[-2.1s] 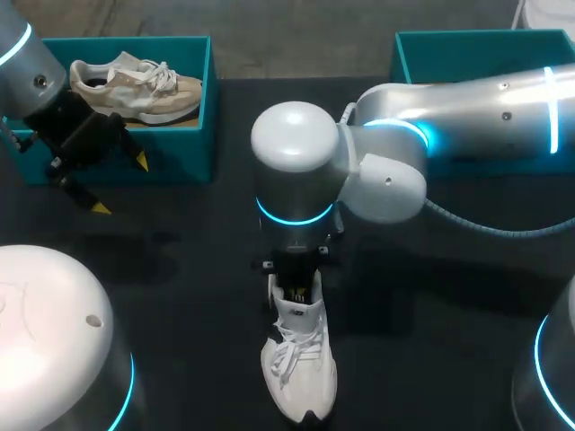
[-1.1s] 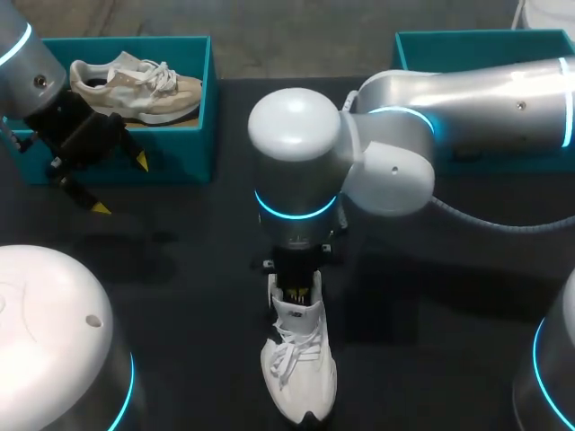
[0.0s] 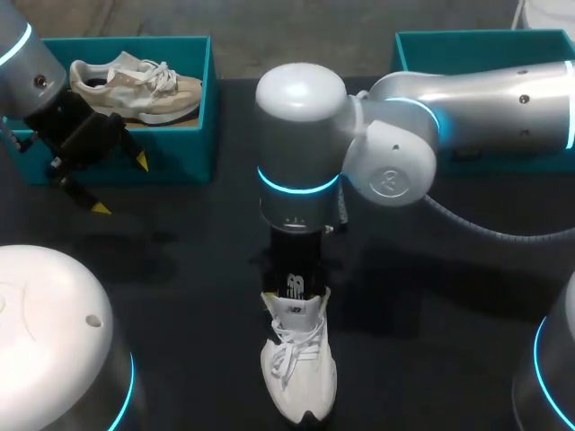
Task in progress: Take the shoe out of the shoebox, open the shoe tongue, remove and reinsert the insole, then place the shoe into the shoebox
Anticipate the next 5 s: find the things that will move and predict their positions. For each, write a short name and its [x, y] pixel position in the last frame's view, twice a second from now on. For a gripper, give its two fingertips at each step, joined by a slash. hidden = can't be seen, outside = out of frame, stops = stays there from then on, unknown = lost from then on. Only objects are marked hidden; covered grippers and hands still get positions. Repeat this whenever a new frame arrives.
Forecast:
robot's right gripper: [278, 300]/[308, 302] [270, 297]/[320, 299] [267, 303]/[319, 303] [265, 311]/[317, 308] [268, 317]/[322, 312] [267, 325]/[322, 319] [265, 347]/[321, 339] [284, 339]/[301, 337] [290, 324]/[306, 322] [295, 313]/[308, 313] [287, 312]/[301, 311]

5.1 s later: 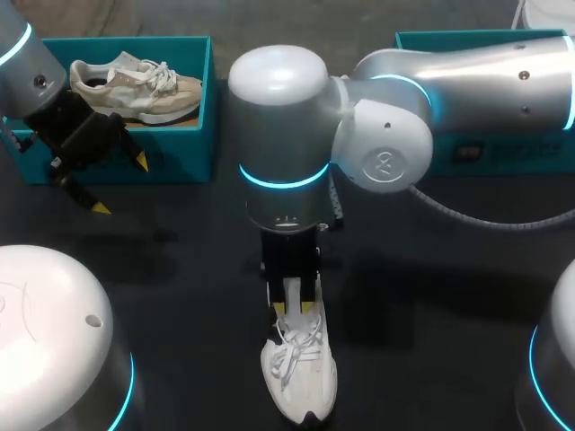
robot's right gripper: [285, 311]/[300, 310] [285, 304]/[301, 304] [282, 289]/[302, 288] [264, 264]/[316, 252] [268, 268]/[310, 240] [287, 265]/[312, 227] [281, 261]/[292, 216] [284, 261]/[286, 215] [289, 260]/[287, 218] [287, 266]/[286, 225] [293, 270]/[292, 230]

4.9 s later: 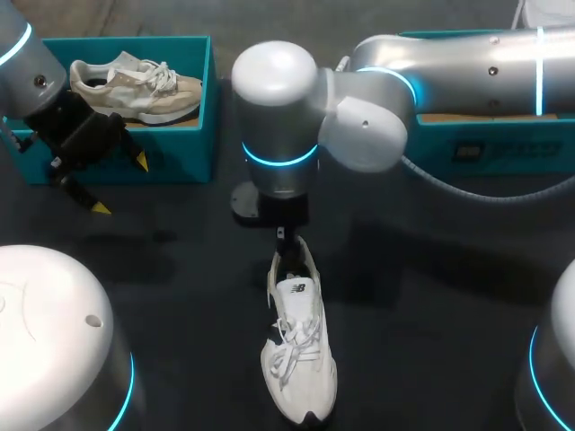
white sneaker: [298, 338] [298, 338] [298, 339] [303, 335] [317, 293] [331, 262] [360, 230] [417, 158] [437, 133] [437, 133] [460, 97]
robot's right gripper: [292, 269]/[292, 230] [296, 272]/[295, 234] [295, 268]/[294, 251] [294, 263]/[294, 257] [308, 219]/[307, 212] [315, 190]/[314, 183] [341, 159]/[340, 152] [392, 90]/[391, 83] [413, 67]/[412, 60] [413, 67]/[412, 60] [441, 28]/[440, 21]

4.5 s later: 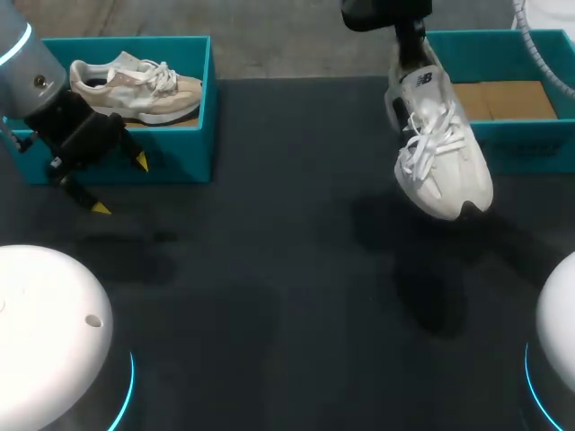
white sneaker: [437, 133] [460, 97] [483, 61] [499, 43] [516, 27] [527, 20] [532, 18] [535, 21] [527, 32] [510, 39] [501, 34]
robot's right gripper: [413, 67]/[412, 60] [441, 28]/[440, 21] outside outside outside outside outside outside outside [543, 12]/[547, 7] [544, 10]/[548, 7]

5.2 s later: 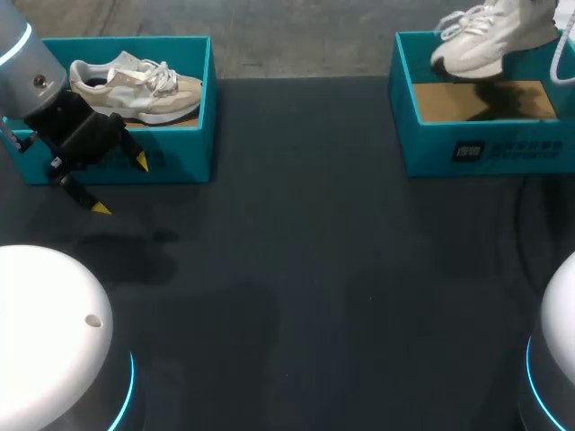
white sneaker: [498, 32] [503, 28] [501, 28] [501, 30] [499, 46] [499, 56] [501, 63] [502, 70] [502, 78] [502, 86] [502, 94]
robot's right gripper: [549, 11]/[555, 8] [573, 28]/outside [571, 28]/outside [572, 36]/outside [565, 53]/[573, 53] [565, 61]/[573, 61] [567, 65]/[573, 64] [568, 75]/outside [573, 74]/outside [573, 84]/outside [573, 95]/outside

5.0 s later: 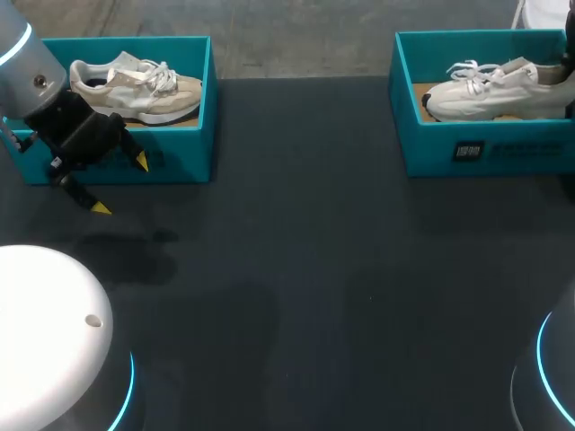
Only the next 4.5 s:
white sneaker: [502, 94] [501, 100] [501, 106] [501, 110] [501, 112] [500, 114] [500, 116] [498, 121] [495, 123] [494, 124]
robot's right gripper: [573, 95]/outside [570, 104]/outside [569, 108]/outside [569, 116]/outside [567, 114]/[573, 114] [562, 119]/[569, 119] [563, 124]/[571, 124] [555, 131]/[562, 131] [553, 131]/[560, 132] [549, 132]/[557, 132]

